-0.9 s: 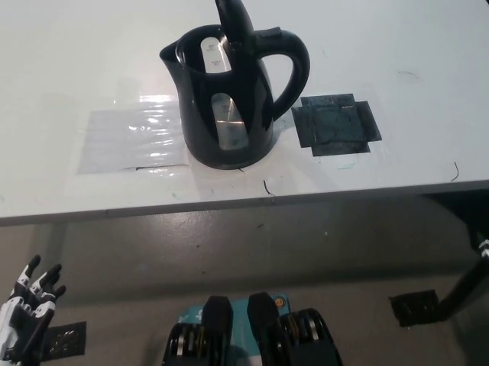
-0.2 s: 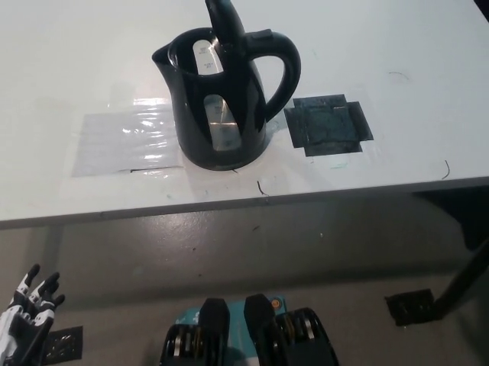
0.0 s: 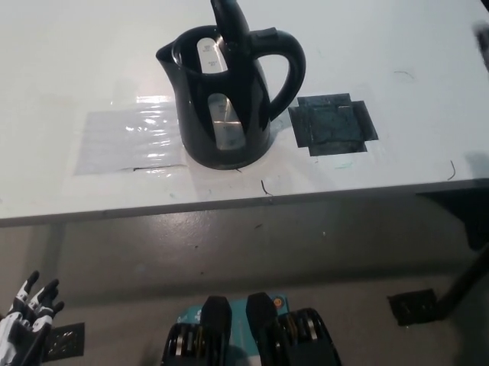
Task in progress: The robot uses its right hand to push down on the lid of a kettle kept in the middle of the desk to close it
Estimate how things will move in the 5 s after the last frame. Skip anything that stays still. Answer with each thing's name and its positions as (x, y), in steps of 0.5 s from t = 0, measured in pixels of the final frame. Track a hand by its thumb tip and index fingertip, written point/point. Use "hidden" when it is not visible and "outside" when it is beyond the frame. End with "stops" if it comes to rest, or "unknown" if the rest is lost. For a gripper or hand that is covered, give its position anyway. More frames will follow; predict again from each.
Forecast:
black kettle lid: (230, 14) (233, 12) (234, 12) (228, 13) (229, 13) (223, 18) (210, 41) stops
left robot hand: (62, 304)/(37, 272) (62, 316)/(37, 284) (68, 322)/(43, 290) (69, 329)/(44, 297) (70, 332)/(46, 299) (76, 329)/(51, 298) (88, 311)/(64, 280) (87, 312)/(62, 280) (81, 322)/(57, 290) stops
right robot hand: (478, 27)/(487, 4) outside outside outside outside outside (109, 24)/(161, 0) (104, 33)/(162, 0) (102, 13)/(161, 0) (184, 3)/(240, 0) (334, 22)/(381, 0)

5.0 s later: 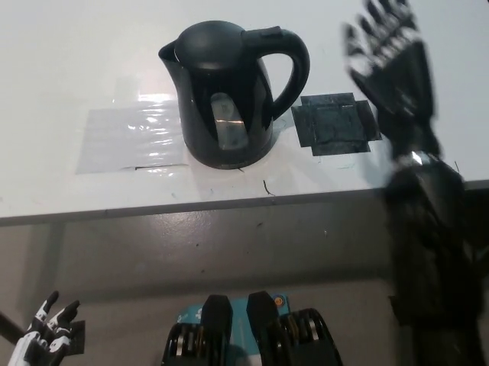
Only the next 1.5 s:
left robot hand: (80, 324)/(57, 292) (51, 299)/(24, 268) (48, 290)/(19, 259) (49, 289)/(20, 258)
right robot hand: (348, 26)/(394, 0) (431, 164)/(463, 101) (436, 224)/(462, 171) (453, 218)/(480, 184)

